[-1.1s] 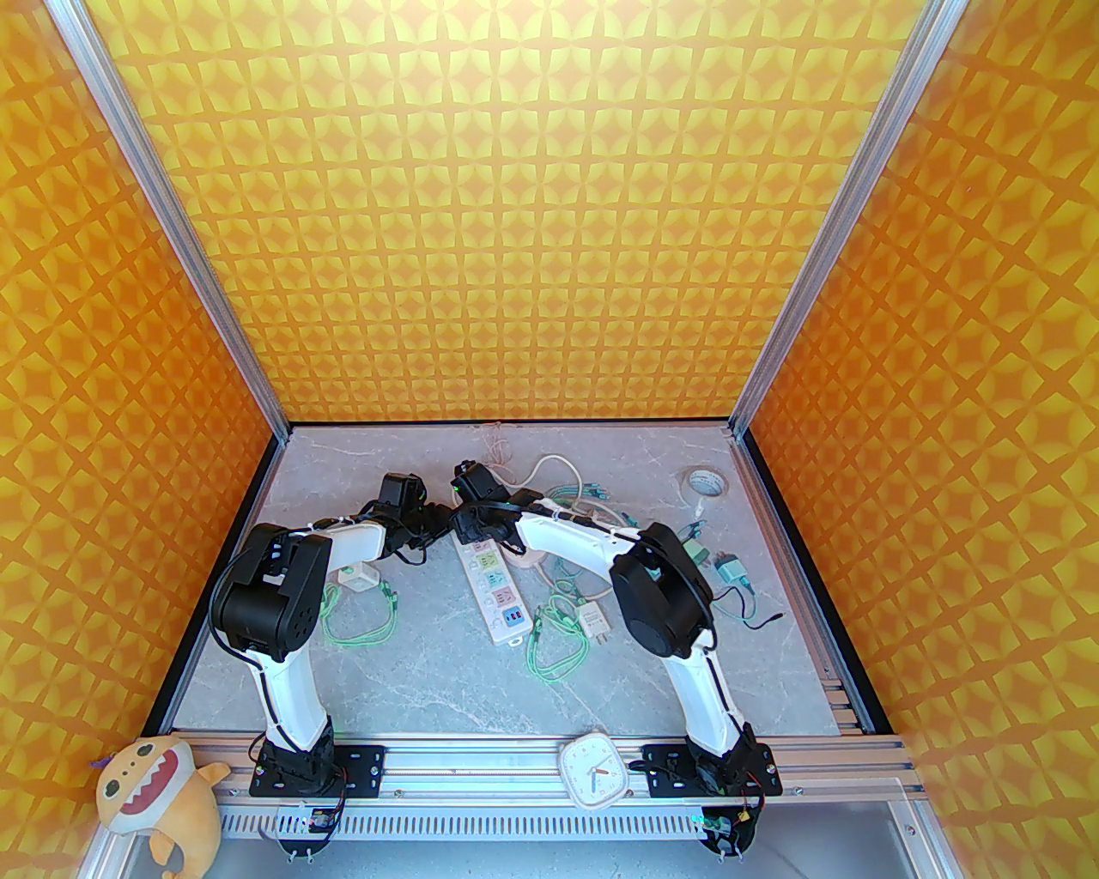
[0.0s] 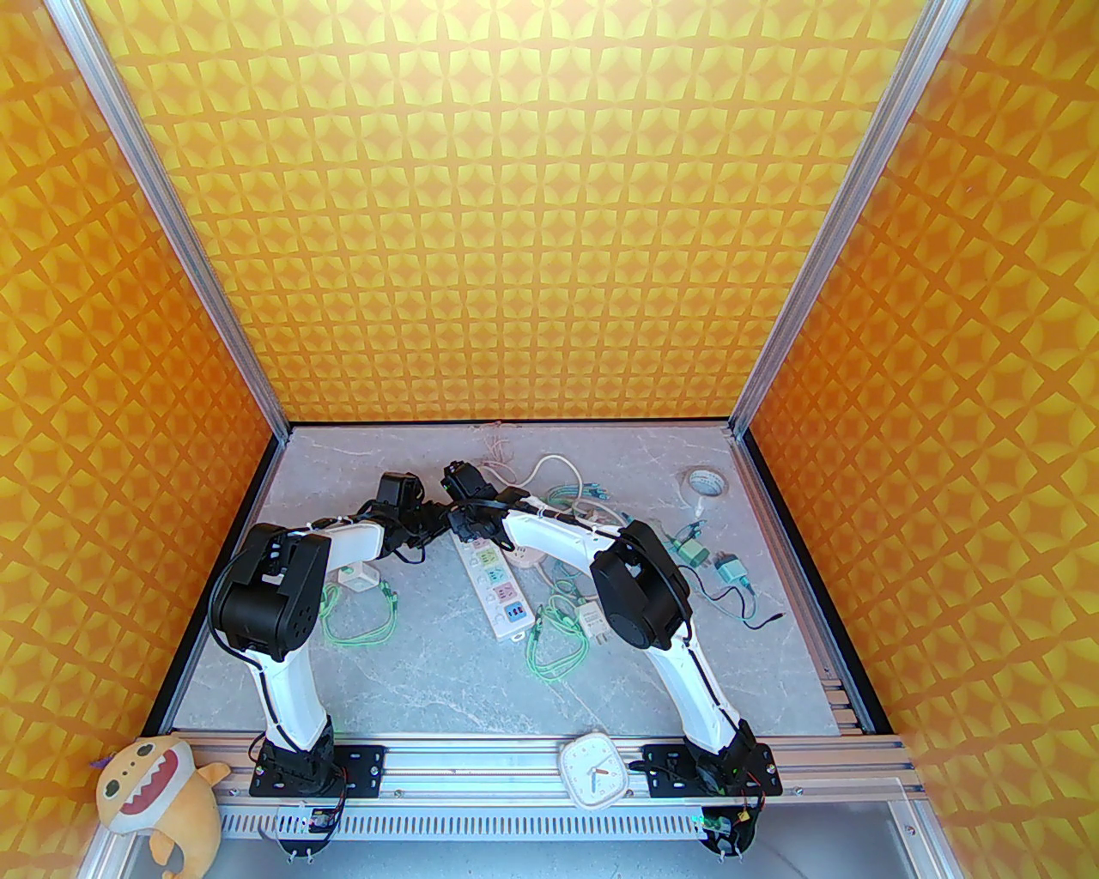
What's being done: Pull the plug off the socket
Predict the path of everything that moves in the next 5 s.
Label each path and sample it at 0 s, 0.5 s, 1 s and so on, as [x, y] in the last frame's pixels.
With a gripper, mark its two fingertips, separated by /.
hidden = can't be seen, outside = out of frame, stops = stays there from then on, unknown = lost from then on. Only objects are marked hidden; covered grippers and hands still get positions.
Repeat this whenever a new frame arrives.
green plug with pink cable: hidden hidden hidden hidden hidden hidden [653, 474] [656, 482] [662, 495] stops
left gripper: [457, 522]/[452, 512] [457, 522]/[452, 512] [457, 522]/[452, 512] [457, 522]/[452, 512] [457, 523]/[452, 512] [459, 524]/[453, 513] [459, 524]/[453, 513] [459, 524]/[453, 513] [459, 524]/[453, 513] [460, 519]/[451, 505] [426, 494]/[388, 485]
right gripper: [460, 536]/[479, 529] [462, 537]/[480, 530] [466, 529]/[482, 522] [472, 510]/[488, 503] [523, 479]/[539, 473] [603, 443]/[618, 436] [631, 463]/[648, 457] [647, 478]/[664, 471] [655, 492]/[673, 482] [656, 491]/[679, 472] [648, 501]/[692, 488]

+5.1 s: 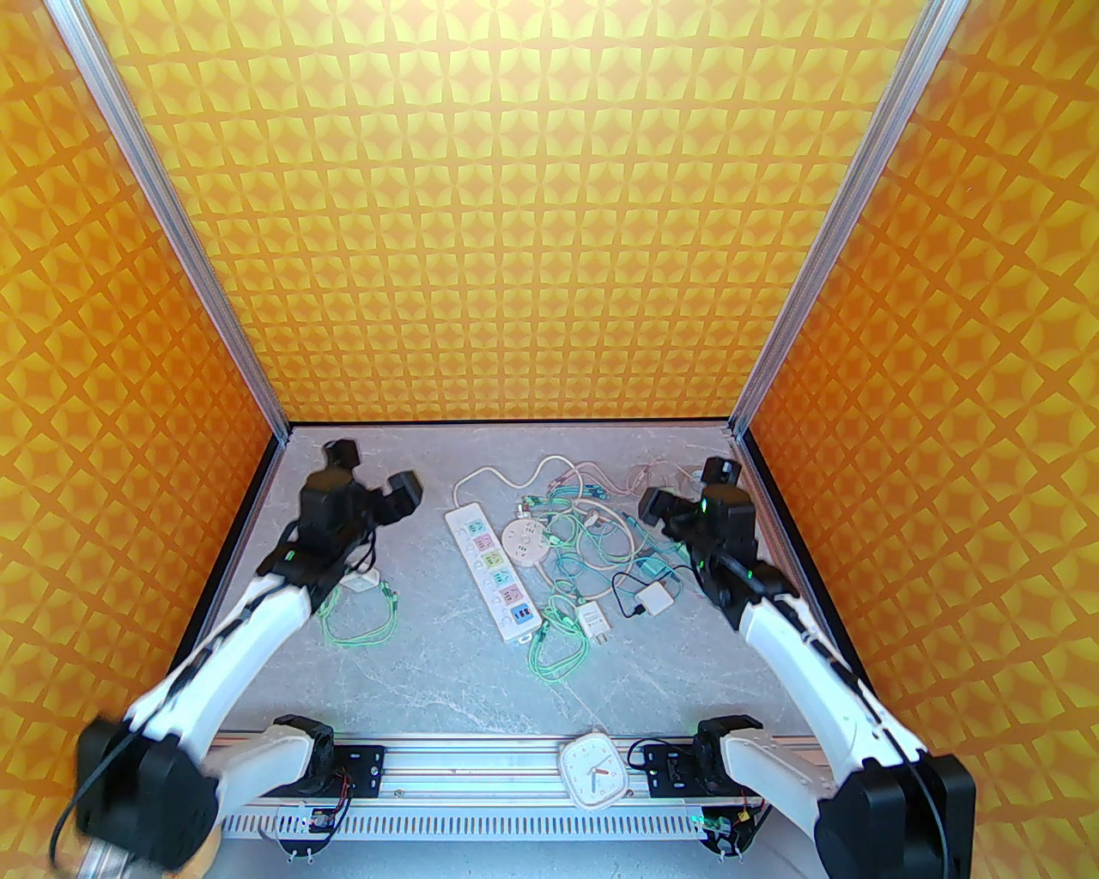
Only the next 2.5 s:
left gripper: [417, 488]/[373, 481] [381, 561]/[323, 563] [379, 556]/[317, 557] [380, 539]/[317, 541] [370, 525]/[305, 527] [368, 525]/[302, 529]
right gripper: [646, 503]/[695, 493] [647, 532]/[708, 530] [641, 534]/[705, 534] [641, 526]/[706, 528] stops

